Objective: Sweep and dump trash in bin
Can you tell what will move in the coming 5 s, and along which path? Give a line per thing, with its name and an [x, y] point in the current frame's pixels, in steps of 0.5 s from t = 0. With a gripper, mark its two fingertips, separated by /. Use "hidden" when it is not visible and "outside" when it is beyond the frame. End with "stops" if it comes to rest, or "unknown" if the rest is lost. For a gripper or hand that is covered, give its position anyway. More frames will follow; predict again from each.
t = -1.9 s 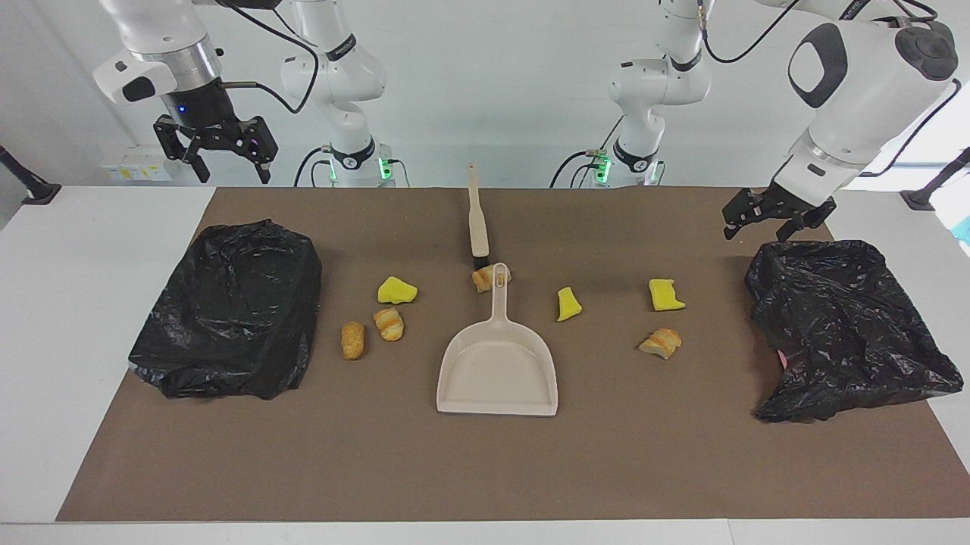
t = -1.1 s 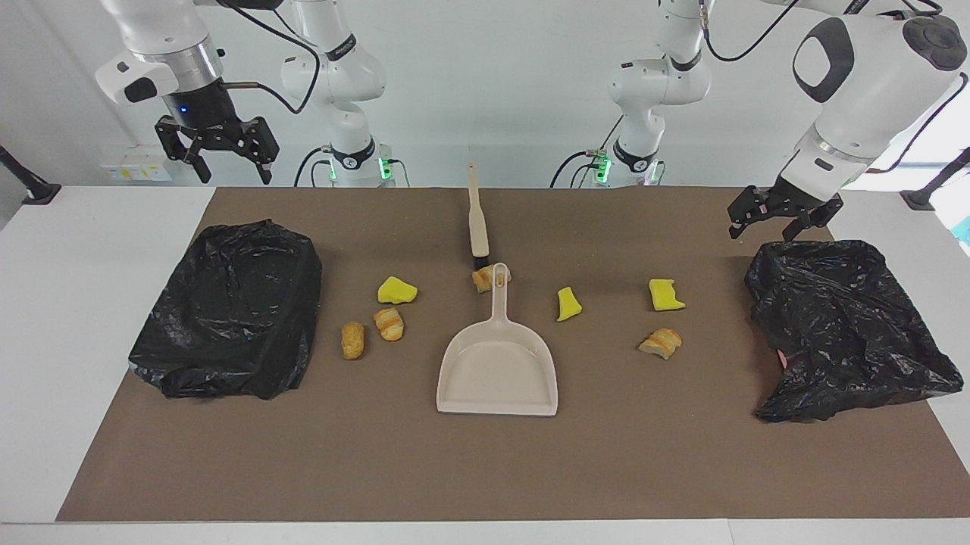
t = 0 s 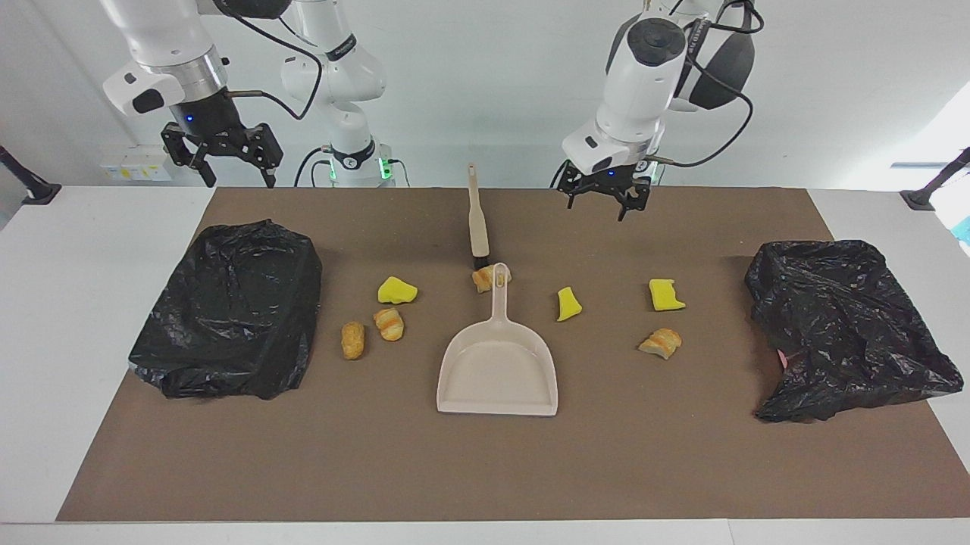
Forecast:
beige hand brush: [477, 224] [477, 224] [477, 224] [477, 224] [477, 224] [479, 224] [489, 226] [547, 236] [580, 243] [635, 260] [669, 273]
L-shaped yellow sponge piece: [665, 295] [665, 295] [665, 295] [665, 295] [665, 295] [665, 295] [665, 295] [665, 295] [665, 295] [670, 300] [682, 308]
robot's left gripper: [574, 207]/[620, 218] [516, 189]/[559, 196] [457, 176]/[493, 182] [453, 185]/[486, 190] [454, 190]/[485, 193] [464, 193]/[474, 194] [488, 189]/[498, 189] [528, 196]/[538, 193] [578, 216]/[587, 210] [632, 237]/[641, 232] [653, 243]/[663, 239]
robot's right gripper: [214, 184]/[269, 185] [216, 185]/[271, 186] [222, 192]/[277, 190] [232, 198]/[285, 195] [237, 200]/[290, 198] [237, 200]/[290, 198] [241, 201]/[293, 198] [316, 206]/[366, 207] [409, 260]/[454, 266] [461, 280]/[504, 283] [478, 287]/[518, 289]

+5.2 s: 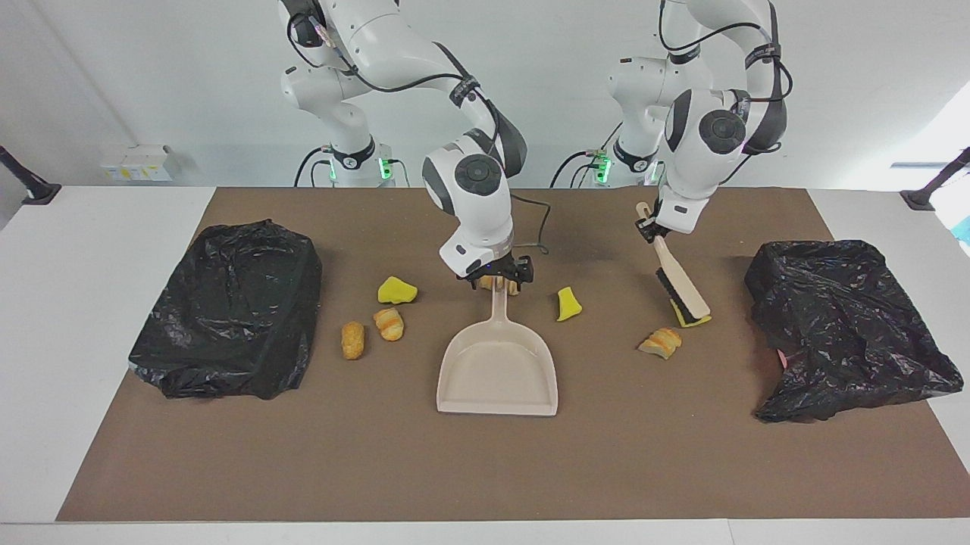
beige dustpan: [497, 360] [497, 360] [489, 363] [472, 329] [469, 297] [458, 286] [434, 275] [422, 271] [439, 273] [470, 277] [482, 273]
beige hand brush: [677, 277] [681, 289] [685, 292] [701, 299] [732, 324] [733, 341] [694, 337] [642, 310] [631, 298] [573, 277] [540, 262]
small yellow sponge wedge: [568, 304] [568, 304] [568, 304] [568, 304] [568, 304] [568, 304] [568, 304] [568, 304] [567, 304] [534, 280] [505, 266]
L-shaped yellow sponge piece: [688, 312] [684, 329] [688, 339] [688, 340] [688, 341] [688, 341] [667, 331] [624, 302] [612, 289] [555, 268] [523, 258]
striped croissant: [499, 280] [499, 280] [499, 280] [499, 280] hidden [499, 280] [499, 280] [499, 280] [499, 280] [516, 269] [503, 253]
pale croissant piece: [661, 344] [656, 345] [652, 347] [652, 347] [652, 347] [652, 347] [633, 341] [615, 333] [605, 322] [549, 299] [513, 286]
robot's left gripper: [655, 247]/[665, 244] [662, 250]/[672, 250] [672, 252]/[683, 252] [676, 254]/[687, 254] [714, 280]/[726, 279] [705, 300]/[717, 299] [659, 286]/[670, 287] [638, 266]/[649, 268] [616, 256]/[627, 258] [572, 240]/[582, 242] [531, 224]/[542, 226]
robot's right gripper: [480, 287]/[519, 288] [493, 290]/[507, 291] [470, 270]/[484, 272] [436, 246]/[452, 245] [407, 240]/[419, 233] [382, 245]/[390, 234] [340, 263]/[344, 250] [360, 261]/[363, 248] [382, 264]/[385, 252] [402, 259]/[406, 248] [417, 255]/[421, 244]

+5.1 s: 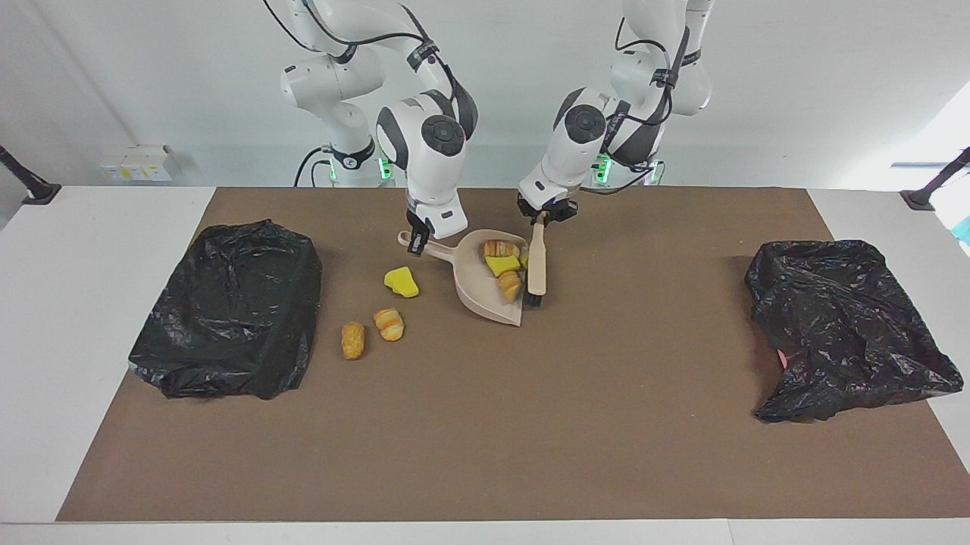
beige dustpan: [483, 272] [483, 272] [483, 272] [483, 272] [483, 272] [483, 272] [483, 272] [483, 273] [482, 275] [452, 275] [376, 266]
beige hand brush: [537, 260] [518, 255] [531, 259] [532, 257] [521, 253] [514, 250] [520, 252] [559, 264] [587, 274] [592, 275] [570, 263]
small yellow sponge wedge: [502, 265] [487, 276] [485, 280] [485, 280] [483, 280] [483, 280] [483, 280] [483, 280] [482, 281] [449, 281] [369, 273]
L-shaped yellow sponge piece: [520, 257] [507, 248] [512, 254] [512, 256] [500, 256] [494, 254] [498, 256] [520, 264] [521, 266] [494, 265] [419, 252]
striped croissant: [502, 251] [480, 261] [479, 265] [479, 265] [479, 265] [479, 265] [479, 265] [479, 265] [478, 266] [446, 265] [369, 257]
pale croissant piece: [509, 285] [500, 291] [500, 294] [500, 294] [500, 294] [500, 294] [500, 294] [500, 294] [499, 296] [465, 298] [386, 292]
robot's left gripper: [529, 223]/[539, 225] [506, 215]/[516, 217] [516, 217]/[526, 218] [519, 218]/[529, 219] [494, 212]/[503, 212] [485, 207]/[493, 206] [502, 218]/[510, 216] [542, 231]/[551, 229] [567, 239]/[577, 237] [573, 239]/[584, 238] [546, 223]/[556, 223]
robot's right gripper: [417, 255]/[421, 244] [418, 255]/[422, 244] [418, 256]/[422, 244] [418, 256]/[422, 245] [418, 256]/[422, 245] [418, 256]/[422, 245] [418, 256]/[422, 245] [418, 256]/[422, 245] [418, 256]/[422, 245] [378, 254]/[385, 242] [252, 239]/[263, 227]

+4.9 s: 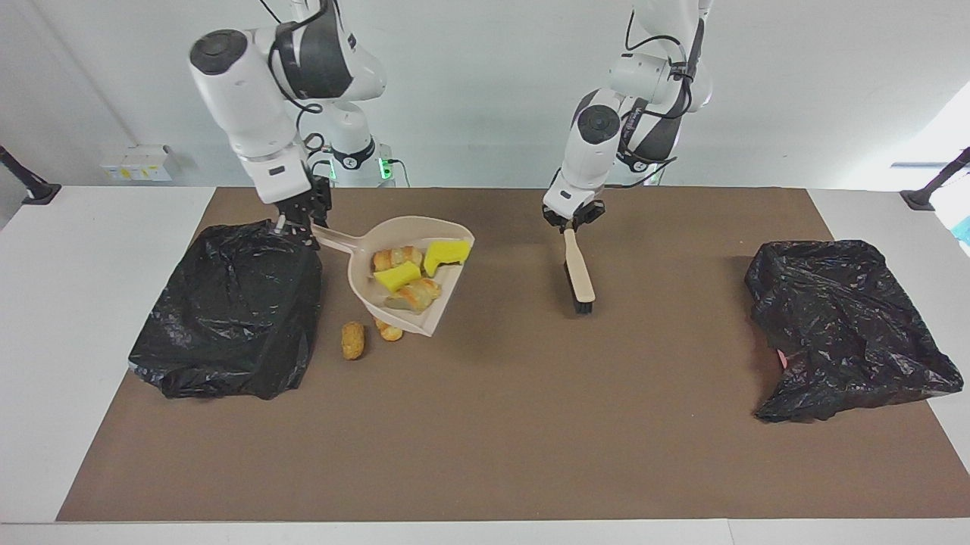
beige dustpan: [403, 268] [247, 259] [177, 263] [180, 269] [182, 268] [165, 259] [157, 236] [198, 226] [364, 266] [479, 348] [523, 386]
beige hand brush: [577, 268] [533, 242] stops
small yellow sponge wedge: [397, 276] [238, 263] [168, 269] [178, 277] [252, 285] [251, 286] [244, 294] stops
L-shaped yellow sponge piece: [446, 254] [294, 242] [217, 247] [220, 250] [259, 254] [259, 254] [252, 257] stops
striped croissant: [396, 259] [242, 247] [171, 253] [176, 259] [238, 272] [239, 273] [230, 286] stops
pale croissant piece: [414, 294] [256, 282] [190, 288] [202, 292] [270, 300] stops
robot's left gripper: [551, 226]/[561, 225] [519, 208]/[530, 207] [516, 208]/[526, 207] [512, 211]/[544, 206] [544, 215]/[582, 211] [604, 229]/[644, 231] [689, 242]/[735, 245] [744, 227]/[790, 225] [741, 214]/[788, 211] stops
robot's right gripper: [276, 242]/[286, 230] [160, 228]/[173, 216] [72, 233]/[85, 222] [74, 248]/[80, 234] [79, 253]/[81, 238] [57, 230]/[61, 215] [60, 172]/[70, 158] [201, 174]/[216, 166] [341, 196]/[358, 194] [443, 268]/[459, 265] [489, 308]/[504, 305]

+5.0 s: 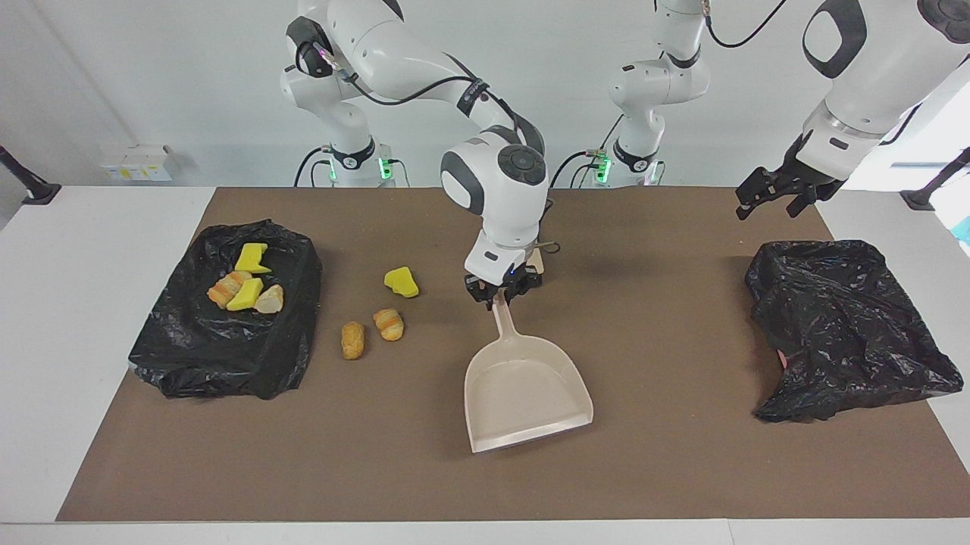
beige hand brush: [529, 241] [529, 241] [529, 241] [529, 241] [529, 241] [529, 241] [529, 241] [529, 241] [529, 241] [514, 237] [475, 235]
robot's left gripper: [744, 215]/[791, 212] [740, 213]/[790, 215] [750, 213]/[801, 215] [752, 213]/[803, 215] [753, 213]/[804, 215] [753, 213]/[804, 215] [753, 212]/[804, 213] [739, 211]/[791, 215] [718, 215]/[770, 220] [661, 253]/[712, 261] [577, 282]/[624, 289]
robot's right gripper: [489, 307]/[503, 305] [493, 317]/[508, 315] [494, 315]/[510, 312] [475, 283]/[520, 275] [489, 208]/[531, 196] [491, 208]/[527, 198] [504, 213]/[539, 203] [508, 209]/[540, 200] [518, 210]/[528, 208] [485, 195]/[495, 194] [376, 191]/[388, 190]

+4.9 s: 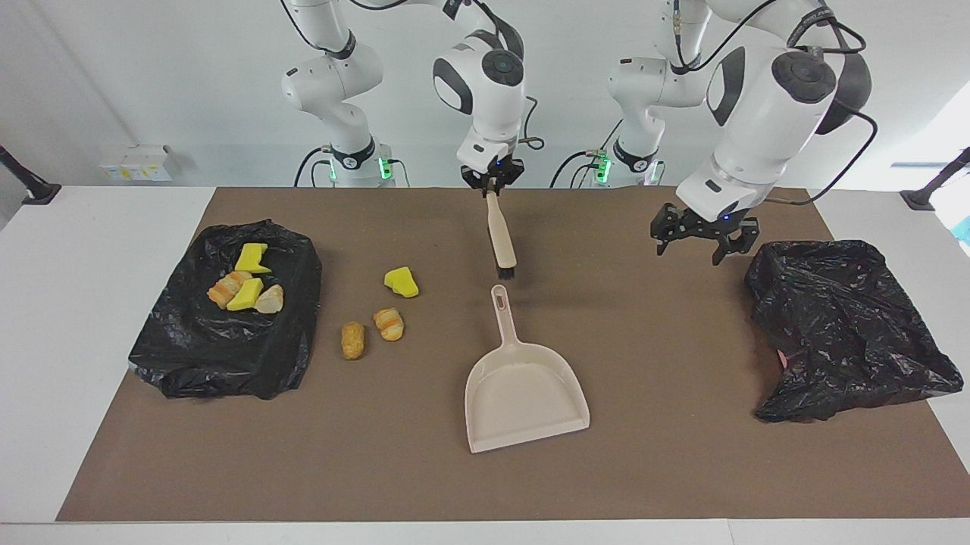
beige dustpan: [523, 388] [523, 388] [523, 388] [511, 389] [511, 389] [518, 393] [557, 382] [564, 352] [545, 322] [526, 306] [515, 300]
beige hand brush: [500, 232] [354, 252] [316, 309] [376, 306] [381, 295] [336, 265] [377, 277] [403, 280] [386, 283] [419, 278] [480, 266]
rounded yellow sponge piece: [402, 282] [402, 282] [402, 282] [402, 282] [402, 282] [402, 282] [414, 283] [432, 284] [441, 285] [446, 284] [506, 275]
small striped bread roll: [390, 324] [390, 324] [390, 324] [408, 318] [426, 312] [426, 312] [430, 313] [444, 315] [452, 316] [458, 314] [522, 297]
golden brown nugget: [353, 339] [353, 339] [353, 339] [391, 324] [406, 318] [402, 319] [407, 321] [420, 321] [423, 322] [437, 322] [498, 309]
robot's left gripper: [591, 277]/[639, 285] [518, 305]/[563, 308] [482, 318]/[525, 318] [495, 321]/[509, 321] [489, 321]/[520, 320] [506, 326]/[520, 325] [591, 321]/[606, 327] [631, 311]/[639, 324] [598, 296]/[599, 308] [586, 286]/[588, 298] [576, 281]/[578, 292]
robot's right gripper: [396, 183]/[407, 182] [318, 245]/[331, 244] [310, 279]/[323, 278] [361, 266]/[372, 264] [337, 248]/[349, 248] [334, 223]/[346, 224] [381, 238]/[392, 239] [415, 238]/[425, 238] [382, 240]/[393, 241] [412, 242]/[423, 242] [470, 235]/[480, 234]

